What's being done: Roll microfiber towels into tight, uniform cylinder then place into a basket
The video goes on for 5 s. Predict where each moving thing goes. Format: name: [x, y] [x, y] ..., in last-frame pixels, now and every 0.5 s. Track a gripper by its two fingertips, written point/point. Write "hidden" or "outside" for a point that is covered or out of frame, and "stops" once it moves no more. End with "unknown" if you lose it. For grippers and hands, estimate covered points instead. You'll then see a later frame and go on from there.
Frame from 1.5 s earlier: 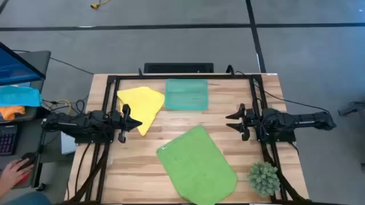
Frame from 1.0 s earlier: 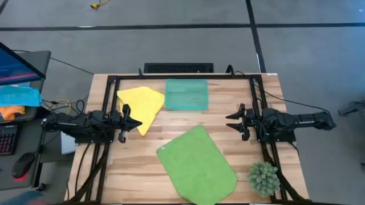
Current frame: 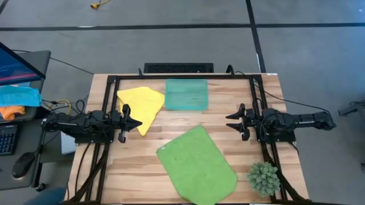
robot's left gripper: [143, 124]/[143, 124] [143, 124]/[143, 124] [143, 124]/[143, 124] [143, 124]/[143, 124] [143, 124]/[143, 124] [143, 124]/[143, 124] [143, 124]/[143, 124] [142, 127]/[142, 127] [143, 122]/[142, 130] [138, 113]/[136, 122] [151, 115]/[151, 125]

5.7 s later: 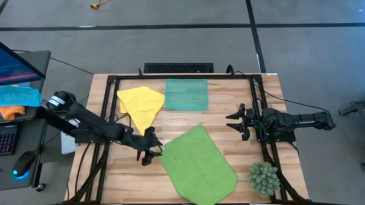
green microfiber towel: [197, 167] [197, 167] [197, 167] [197, 167] [197, 166] [194, 162] [190, 156] [188, 154] [188, 153] stops
robot's left gripper: [163, 146]/[163, 155] [162, 144]/[163, 153] [163, 145]/[164, 154] [163, 144]/[164, 151] [163, 147]/[163, 148] [162, 137]/[162, 137] [165, 124]/[165, 124] [165, 121]/[165, 121] [168, 120]/[168, 120] stops
robot's right gripper: [226, 125]/[225, 117] [226, 125]/[225, 117] [226, 125]/[225, 117] [226, 125]/[225, 117] [226, 125]/[225, 117] [226, 125]/[225, 117] [226, 125]/[225, 117] [226, 124]/[225, 117] [235, 108]/[236, 100] [228, 103]/[231, 95] [218, 105]/[221, 98]

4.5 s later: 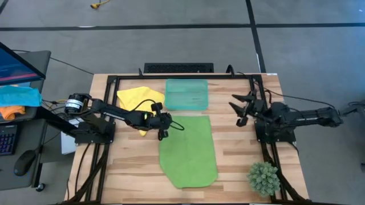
robot's left gripper: [169, 118]/[169, 118] [169, 118]/[169, 118] [171, 116]/[171, 116] [170, 116]/[170, 116] [170, 117]/[170, 117] [170, 117]/[170, 117] [170, 117]/[170, 117] [169, 115]/[169, 115] [170, 118]/[170, 118] [167, 131]/[167, 131] [166, 143]/[166, 143]
robot's right gripper: [228, 103]/[231, 95] [218, 105]/[221, 98] [216, 107]/[220, 102] [214, 114]/[218, 110] [210, 117]/[214, 113] [206, 119]/[210, 115] [206, 120]/[209, 117] [208, 119]/[208, 119] [205, 122]/[205, 122] [204, 134]/[204, 134] [204, 141]/[204, 141]

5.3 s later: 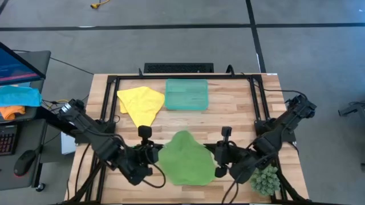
green microfiber towel: [185, 159] [184, 152] [182, 156] [182, 173] [182, 180] [179, 172] [180, 161] [182, 155] [183, 152] [184, 152] [183, 155]
robot's left gripper: [163, 145]/[163, 145] [158, 144]/[158, 144] [156, 147]/[156, 147] [152, 165]/[152, 165] [145, 175]/[145, 175] [150, 149]/[150, 149] [152, 132]/[152, 132] [156, 125]/[156, 125] [157, 118]/[157, 118] [160, 132]/[160, 132] [160, 142]/[160, 142]
robot's right gripper: [204, 146]/[204, 145] [208, 149]/[208, 148] [212, 159]/[212, 158] [220, 182]/[220, 181] [225, 185]/[225, 185] [212, 161]/[212, 161] [211, 141]/[212, 141] [215, 130]/[215, 130] [214, 120]/[214, 120] [212, 131]/[212, 131] [210, 143]/[210, 143]

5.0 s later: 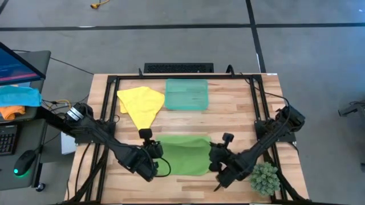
robot's left gripper: [160, 142]/[160, 142] [160, 151]/[160, 151] [158, 159]/[158, 159] [159, 161]/[159, 161] [158, 161]/[159, 163] [158, 160]/[159, 164] [162, 158]/[163, 162] [165, 157]/[166, 161] [165, 157]/[165, 161] [165, 157]/[165, 161] [167, 151]/[168, 155]
robot's right gripper: [210, 143]/[210, 143] [208, 152]/[208, 152] [207, 160]/[207, 160] [208, 163]/[208, 162] [208, 165]/[209, 164] [207, 170]/[208, 164] [204, 172]/[206, 163] [201, 164]/[202, 159] [202, 172]/[202, 170] [205, 169]/[205, 168] [202, 165]/[202, 165]

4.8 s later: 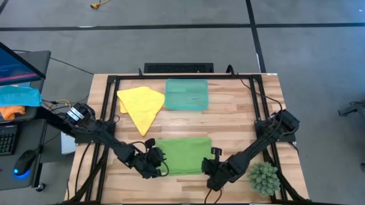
green microfiber towel: [184, 156] [183, 156] [182, 156] [180, 155] [179, 155] [180, 155] [180, 154] [178, 151] [175, 151] stops
robot's left gripper: [166, 155]/[166, 158] [167, 147]/[168, 151] [165, 151]/[165, 154] [161, 159]/[162, 163] [162, 161]/[162, 165] [162, 158]/[162, 162] [161, 152]/[162, 156] [164, 160]/[164, 163] [167, 158]/[167, 161] [166, 149]/[167, 153] [165, 150]/[166, 153]
robot's right gripper: [205, 166]/[205, 165] [202, 167]/[202, 166] [206, 164]/[206, 164] [204, 150]/[204, 149] [201, 140]/[201, 140] [203, 152]/[203, 152] [203, 152]/[203, 151] [199, 139]/[199, 139] [191, 141]/[191, 140] [182, 157]/[182, 157] [183, 160]/[183, 160]

